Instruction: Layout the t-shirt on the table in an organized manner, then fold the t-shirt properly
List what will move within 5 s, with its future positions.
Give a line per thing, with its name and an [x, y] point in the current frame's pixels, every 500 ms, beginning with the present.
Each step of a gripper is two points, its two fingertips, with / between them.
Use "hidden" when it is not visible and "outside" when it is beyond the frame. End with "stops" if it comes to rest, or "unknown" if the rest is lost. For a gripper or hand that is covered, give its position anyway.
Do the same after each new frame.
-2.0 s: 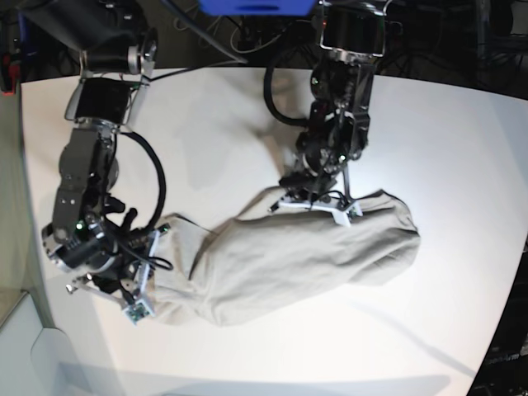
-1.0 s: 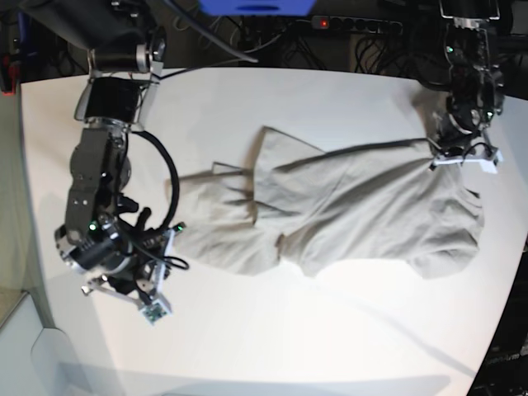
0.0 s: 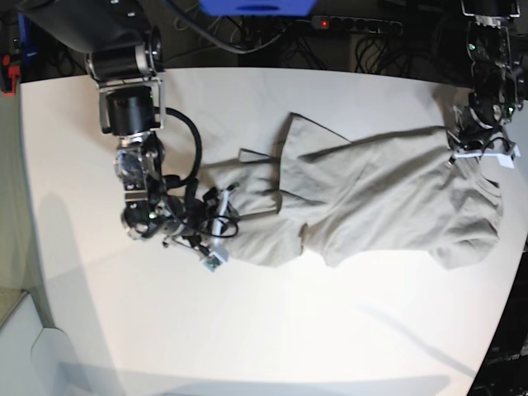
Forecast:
light grey t-shirt: [360, 197] [360, 196] [362, 194] [363, 194] [363, 194] [363, 194] [363, 194] [363, 194] [363, 194] [363, 195] [372, 193]
robot's left gripper: [456, 151]/[456, 151] [470, 146]/[470, 146] [468, 168]/[468, 168] [380, 207]/[379, 207] [327, 185]/[312, 189] [309, 187]/[271, 196] [313, 180]/[276, 201] [310, 198]/[296, 209] [316, 196]/[305, 207] [314, 214]/[314, 215] [403, 159]/[402, 159]
robot's right gripper: [231, 218]/[221, 225] [204, 240]/[194, 247] [217, 235]/[206, 244] [200, 232]/[189, 242] [193, 228]/[183, 237] [186, 228]/[176, 237] [186, 228]/[176, 238] [182, 229]/[171, 238] [177, 228]/[166, 237] [177, 230]/[167, 240] [220, 230]/[210, 239]

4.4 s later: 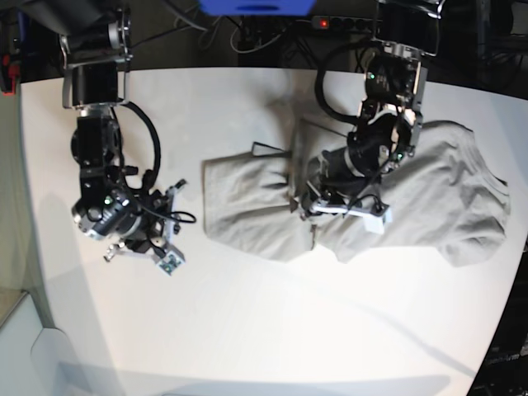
light grey t-shirt: [363, 194] [365, 197] [393, 181] [396, 174] [392, 175] [389, 175] stops
robot's left gripper: [311, 211]/[310, 211] [384, 175]/[383, 176] [456, 134]/[455, 134] [493, 146]/[492, 147] [501, 135]/[500, 136] [506, 129]/[506, 130] [498, 135]/[498, 136] [488, 136]/[488, 136] stops
robot's right gripper: [177, 228]/[166, 238] [197, 230]/[186, 240] [266, 225]/[255, 234] [302, 169]/[293, 179] [248, 223]/[238, 229] [197, 282]/[185, 286] [284, 247]/[265, 266] [303, 234]/[284, 250] [291, 264]/[269, 280] [285, 240]/[263, 254] [288, 241]/[284, 243]

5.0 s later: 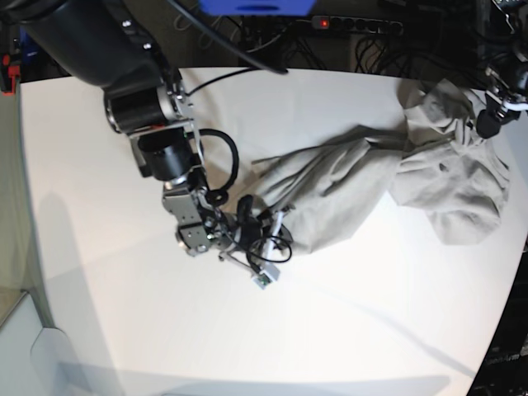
light grey t-shirt: [386, 176] [382, 186] [360, 208] [341, 211] [323, 192] [309, 186] [309, 186] [309, 186] [307, 186] [320, 182] [326, 175]
robot's left gripper: [485, 135]/[485, 136] [489, 151]/[489, 151] [495, 185]/[495, 186] [496, 188]/[496, 189] [495, 187]/[495, 187] [494, 187]/[494, 188] [493, 184]/[493, 184] [488, 182]/[487, 182] [488, 182]/[488, 182] [488, 183]/[488, 183] [488, 189]/[488, 190]
robot's right gripper: [288, 241]/[284, 243] [285, 285]/[283, 286] [227, 347]/[225, 348] [157, 239]/[155, 241] [133, 178]/[120, 194] [132, 214]/[115, 233] [215, 248]/[201, 264] [219, 237]/[205, 250] [206, 248]/[205, 249] [169, 254]/[168, 256] [176, 140]/[175, 141]

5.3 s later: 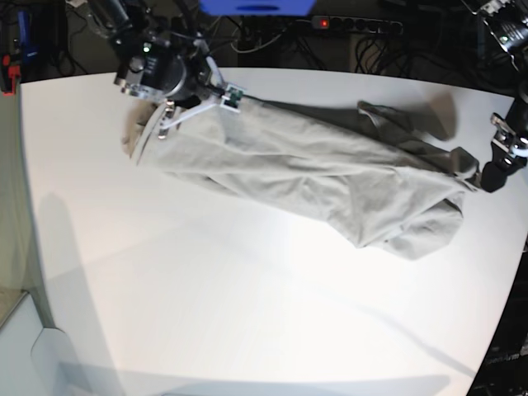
light grey t-shirt: [314, 165] [312, 161] [310, 155] [310, 153] [310, 152] [310, 152] [308, 154] [305, 158] [286, 175] [281, 188] [294, 184]
robot's left gripper: [490, 189]/[490, 190] [490, 189]/[490, 190] [491, 184]/[490, 184] [492, 180]/[491, 181] [492, 177]/[491, 178] [492, 180]/[492, 180] [494, 188]/[493, 189] [495, 188]/[494, 189] [493, 187]/[493, 187] [493, 176]/[493, 177] [507, 122]/[507, 122]
robot's right gripper: [206, 94]/[206, 95] [249, 52]/[249, 54] [246, 55]/[243, 74] [233, 77]/[228, 96] [207, 142]/[201, 161] [161, 171]/[152, 187] [168, 154]/[160, 169] [176, 192]/[174, 193] [139, 244]/[138, 245] [131, 269]/[130, 270] [124, 284]/[123, 285]

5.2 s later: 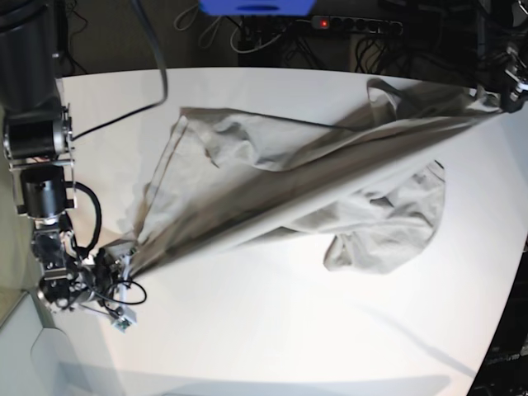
light grey t-shirt: [301, 181] [300, 180] [299, 180] [299, 180] [299, 180] [299, 180] [299, 180] [299, 181] [296, 196] [305, 199] [318, 194]
robot's left gripper: [510, 108]/[510, 109] [508, 89]/[507, 91] [504, 81]/[495, 95] [488, 98]/[483, 109] [474, 92]/[467, 111] [476, 121]/[470, 140] [439, 209]/[439, 210] [380, 219]/[380, 219] [394, 269]/[394, 269] [387, 303]/[387, 303] [440, 269]/[439, 269]
robot's right gripper: [128, 281]/[126, 282] [126, 280]/[124, 281] [118, 278]/[109, 285] [202, 301]/[189, 313] [301, 252]/[281, 275] [283, 238]/[264, 259] [231, 265]/[226, 270] [187, 288]/[183, 292] [170, 259]/[167, 265] [185, 169]/[182, 175] [292, 105]/[289, 112]

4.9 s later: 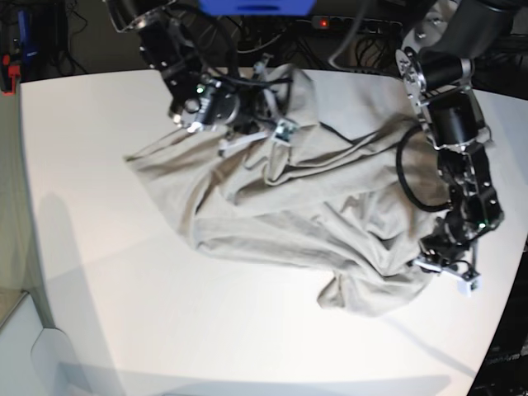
light grey t-shirt: [318, 195] [320, 193] [328, 190] [342, 185] [355, 181] [367, 178] [379, 176] [362, 181] [315, 190] [331, 189] [351, 186]
robot's left gripper: [418, 268]/[418, 268] [416, 237]/[416, 237] [302, 172]/[302, 172] [332, 141]/[332, 141] [434, 145]/[434, 145] [450, 139]/[450, 139] [450, 140]/[450, 140] [442, 143]/[441, 143] [400, 152]/[400, 152] [429, 158]/[429, 158] [471, 159]/[471, 159]
robot's right gripper: [272, 112]/[269, 118] [246, 164]/[242, 170] [170, 207]/[165, 212] [169, 212]/[164, 217] [198, 245]/[192, 250] [329, 241]/[325, 247] [329, 201]/[325, 204] [269, 222]/[265, 225] [177, 233]/[173, 235] [237, 166]/[233, 170] [317, 153]/[314, 159]

